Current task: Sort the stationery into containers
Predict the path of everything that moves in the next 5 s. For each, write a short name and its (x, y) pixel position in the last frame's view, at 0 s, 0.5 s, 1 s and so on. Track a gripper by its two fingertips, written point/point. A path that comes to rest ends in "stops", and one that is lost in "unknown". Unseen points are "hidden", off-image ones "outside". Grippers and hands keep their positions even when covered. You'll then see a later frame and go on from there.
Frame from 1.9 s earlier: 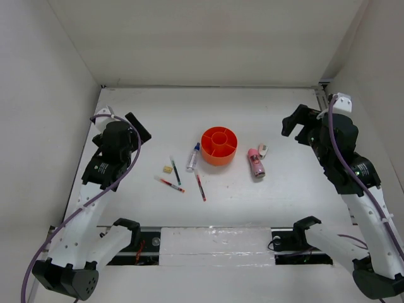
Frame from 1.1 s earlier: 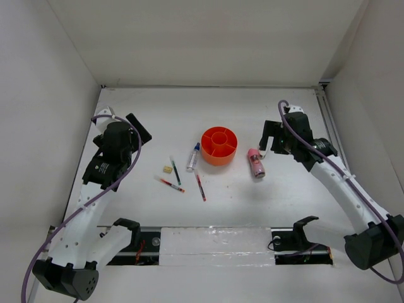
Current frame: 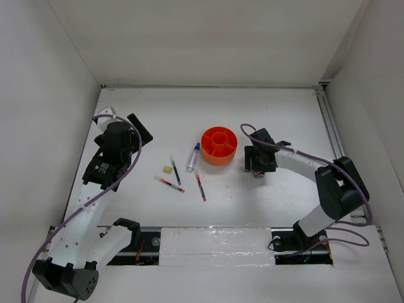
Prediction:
pink-capped tube: (256, 163) (255, 161) (258, 137) (219, 143) (198, 141) (194, 138) (192, 133) (191, 125) (211, 115) (221, 120) (221, 124)
robot's left gripper: (123, 144)/(145, 130) (123, 144)/(145, 130) (140, 136)/(161, 126) (185, 126)/(200, 124) (190, 131)/(201, 132) (193, 131)/(196, 131) (192, 131)/(197, 130) (184, 114)/(190, 113) (203, 100)/(212, 101) (218, 108)/(226, 111) (222, 114)/(230, 118)
robot's right gripper: (248, 170)/(264, 170) (250, 171)/(262, 171) (252, 147)/(265, 147) (217, 158)/(228, 153) (195, 156)/(205, 150) (190, 153)/(200, 148) (193, 151)/(211, 141) (223, 149)/(244, 143) (253, 150)/(275, 147) (260, 152)/(282, 149) (257, 154)/(280, 151)

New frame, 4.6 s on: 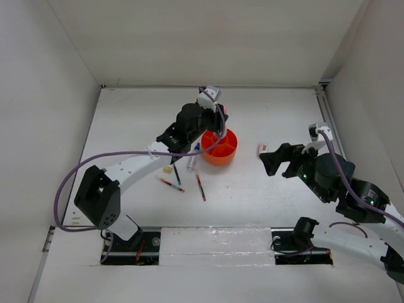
pink-capped tube: (222, 122) (221, 125) (220, 127) (220, 130) (219, 137) stops
robot's left gripper: (219, 111)/(227, 115) (223, 116)/(230, 119) (221, 116)/(228, 120) (218, 117)/(226, 121) (214, 122)/(226, 126) (207, 111)/(230, 119) (172, 116)/(195, 107) (167, 150)/(189, 143) (148, 153)/(169, 140) (118, 143)/(142, 126) (112, 151)/(136, 135)
robot's right gripper: (260, 153)/(283, 150) (257, 154)/(280, 151) (256, 154)/(280, 151) (255, 154)/(279, 151) (254, 156)/(277, 152) (253, 155)/(276, 151) (250, 155)/(273, 151) (248, 157)/(270, 152) (214, 166)/(234, 159) (197, 184)/(212, 177) (197, 188)/(207, 184)

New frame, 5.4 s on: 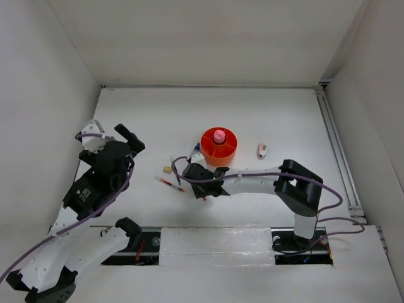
red pen: (200, 186) (206, 184) hidden (211, 157) (211, 156) (211, 153) (205, 129) (208, 118) (212, 117) (213, 125) (215, 131)
clear bottle with blue cap: (193, 157) (183, 152) (177, 148) (177, 148) hidden hidden (177, 148) hidden hidden hidden hidden
robot's left gripper: (110, 150)/(134, 134) (112, 150)/(136, 134) (154, 145)/(176, 137) (174, 135)/(193, 130) (200, 138)/(211, 137) (214, 142)/(215, 142) (205, 118)/(206, 118) (208, 106)/(210, 106) (213, 102)/(215, 103) (214, 113)/(216, 114) (207, 119)/(221, 123)
robot's right gripper: (197, 191)/(204, 189) (206, 191)/(206, 191) (212, 170)/(212, 170) (215, 164)/(215, 164) (213, 160)/(213, 160) (213, 160)/(214, 159) (216, 157)/(238, 150) (236, 163)/(256, 157) stops

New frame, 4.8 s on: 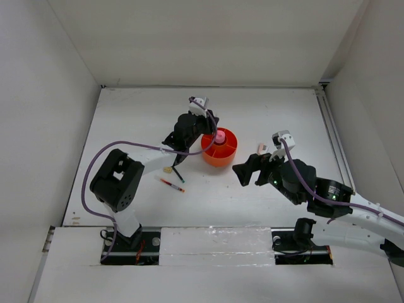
red pen: (214, 130) (218, 132) (221, 134) (222, 134) (222, 134) (222, 134) (222, 134) (222, 134) hidden hidden hidden
green pen: (175, 171) (175, 171) (175, 171) (175, 171) (175, 171) (177, 170) (182, 170) (188, 165) (190, 147) stops
clear bottle with blue cap: hidden hidden (177, 148) (177, 148) (177, 148) (177, 148) (180, 147) (183, 146) (195, 148) stops
robot's left gripper: (211, 116)/(217, 118) (194, 111)/(216, 114) (159, 121)/(179, 107) (128, 153)/(143, 131) (105, 162)/(120, 138) (105, 160)/(121, 138) (104, 160)/(120, 138) (111, 153)/(128, 132) (154, 140)/(173, 130) (181, 136)/(193, 133) (188, 135)/(190, 135)
robot's right gripper: (234, 165)/(255, 159) (233, 165)/(254, 159) (215, 172)/(236, 162) (175, 178)/(189, 167) (171, 179)/(182, 170) (176, 177)/(182, 173) (180, 174)/(182, 173) (191, 170)/(193, 169) (193, 155)/(195, 154) (194, 149)/(195, 148) (192, 152)/(194, 151)

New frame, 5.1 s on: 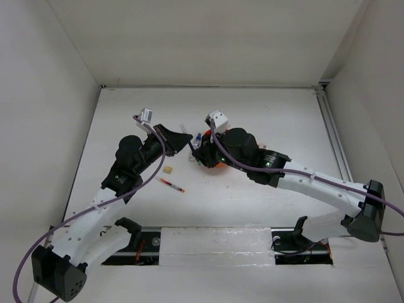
green pen: (191, 145) (190, 133) (205, 120) (211, 117) (213, 122) (214, 125) stops
robot's left gripper: (190, 135)/(191, 135) (189, 122)/(191, 123) (207, 109)/(209, 109) (213, 106)/(215, 106) (215, 112)/(216, 112) (212, 120)/(216, 121) (197, 108)/(216, 112) (144, 121)/(161, 103) (109, 155)/(123, 132) (112, 158)/(129, 136) (113, 155)/(129, 134)
robot's right gripper: (193, 153)/(194, 152) (200, 150)/(219, 139) (230, 156)/(251, 145) (239, 161)/(259, 151) (239, 162)/(259, 151) (239, 161)/(259, 151) (236, 162)/(256, 151) (192, 179)/(207, 165) (167, 190)/(177, 176) (175, 187)/(176, 185) (180, 189)/(180, 188)

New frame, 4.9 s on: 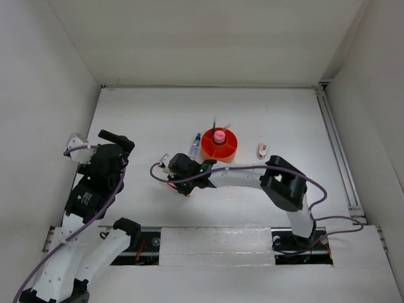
orange pen: (176, 188) (183, 163) (187, 145) (189, 143) (196, 126) (205, 118) (212, 118) (214, 123) (216, 127) (221, 133) (221, 134)
robot's left gripper: (109, 159)/(125, 137) (159, 137)/(176, 129) (181, 136)/(192, 134) (190, 134)/(192, 134) (192, 112)/(193, 112) (207, 105)/(209, 106) (212, 107)/(213, 108) (215, 113)/(216, 114) (211, 115)/(216, 117) (195, 105)/(214, 110) (159, 100)/(178, 89)
robot's right gripper: (180, 191)/(180, 190) (188, 158)/(188, 158) (191, 150)/(191, 150) (191, 152)/(195, 149) (214, 153)/(231, 141) (229, 166)/(247, 153) (229, 167)/(247, 155) (229, 167)/(246, 154) (228, 167)/(246, 155) (228, 167)/(245, 154) (228, 158)/(248, 148)

